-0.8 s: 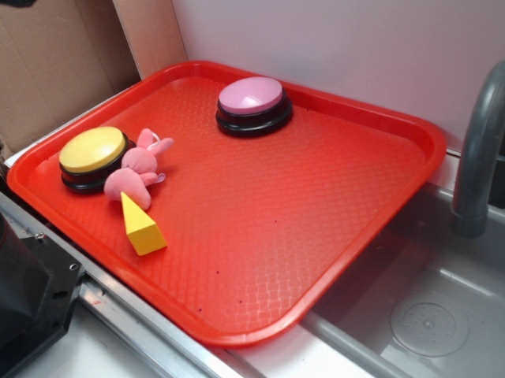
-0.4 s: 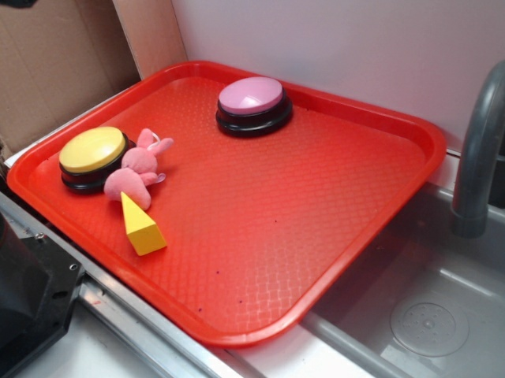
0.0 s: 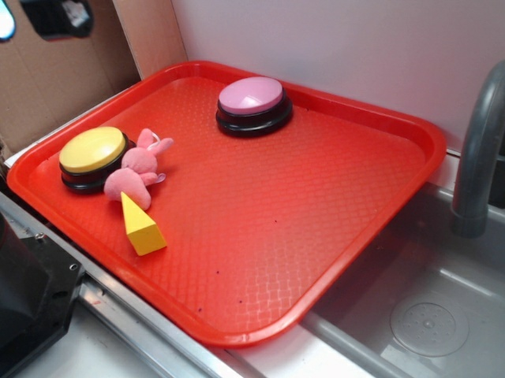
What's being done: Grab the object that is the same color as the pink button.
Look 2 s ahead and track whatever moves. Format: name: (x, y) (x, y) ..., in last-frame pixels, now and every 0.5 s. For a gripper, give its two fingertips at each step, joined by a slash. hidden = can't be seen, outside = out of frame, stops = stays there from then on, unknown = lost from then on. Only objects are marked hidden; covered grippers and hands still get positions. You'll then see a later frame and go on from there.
robot's right gripper: (11, 43)/(73, 38) (60, 109)/(130, 97) (93, 164)/(154, 154) (103, 196)/(164, 188) (116, 198)/(168, 190)

